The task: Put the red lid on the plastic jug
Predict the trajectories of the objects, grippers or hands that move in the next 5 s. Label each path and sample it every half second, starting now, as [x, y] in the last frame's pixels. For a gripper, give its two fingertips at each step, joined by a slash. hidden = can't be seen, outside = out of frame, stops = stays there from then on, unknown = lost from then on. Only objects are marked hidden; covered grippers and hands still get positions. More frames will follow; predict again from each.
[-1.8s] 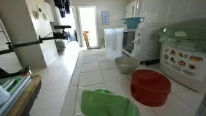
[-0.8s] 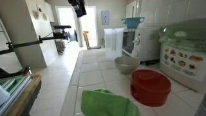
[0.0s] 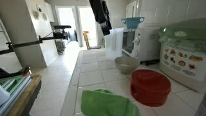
gripper: [107, 34]/[109, 30] [114, 45]/[117, 38] [115, 46]/[117, 39] [123, 49]/[123, 42] [128, 66]/[126, 55] [144, 72]/[136, 60] [146, 72]/[137, 60] [145, 78]/[136, 65] [157, 86]/[143, 71] [158, 86]/[142, 72] [160, 92]/[142, 76]

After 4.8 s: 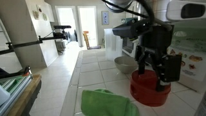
red lid: [150, 88] [153, 91] [155, 92] [155, 88] [144, 71] [135, 57] [127, 44] [125, 30] [123, 17] [126, 15] [132, 13]
gripper: [160, 91]/[142, 76] [157, 89]/[144, 78] [154, 86]/[148, 81] [155, 83]/[148, 78] [144, 64]/[139, 61] [130, 50]/[127, 48] [126, 37]/[123, 36] [124, 24]/[121, 24] [118, 7]/[116, 9] [126, 8]/[123, 9] [131, 5]/[128, 7]

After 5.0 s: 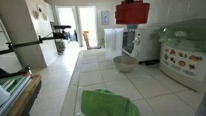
red lid: [132, 13] [133, 13] [130, 13] [124, 13] [118, 15] [114, 17] [113, 22] [113, 23] [114, 22] stops
gripper: [131, 5]/[128, 7] [131, 6]/[129, 7] [130, 7]/[128, 8] [122, 7]/[120, 9] [117, 10]/[115, 11] [113, 11]/[111, 12] [113, 18]/[110, 19] [113, 18]/[110, 19] [114, 18]/[111, 19] [115, 17]/[112, 18] [117, 16]/[113, 18]

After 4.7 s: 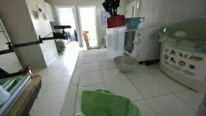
red lid: [116, 22] [116, 23] [114, 25] [113, 28] [116, 30] [116, 31] [115, 32] stops
gripper: [116, 16]/[113, 18] [116, 17]/[113, 18] [115, 20]/[112, 21] [113, 23]/[110, 24] [116, 26]/[114, 26] [117, 27]/[114, 27] [116, 28]/[113, 28] [115, 31]/[110, 30] [116, 33]/[108, 32] [117, 25]/[108, 26] [115, 17]/[106, 20]

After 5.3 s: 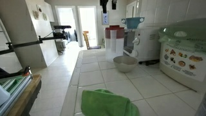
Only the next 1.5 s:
gripper: [114, 9]/[106, 13] outside/[102, 3] outside outside

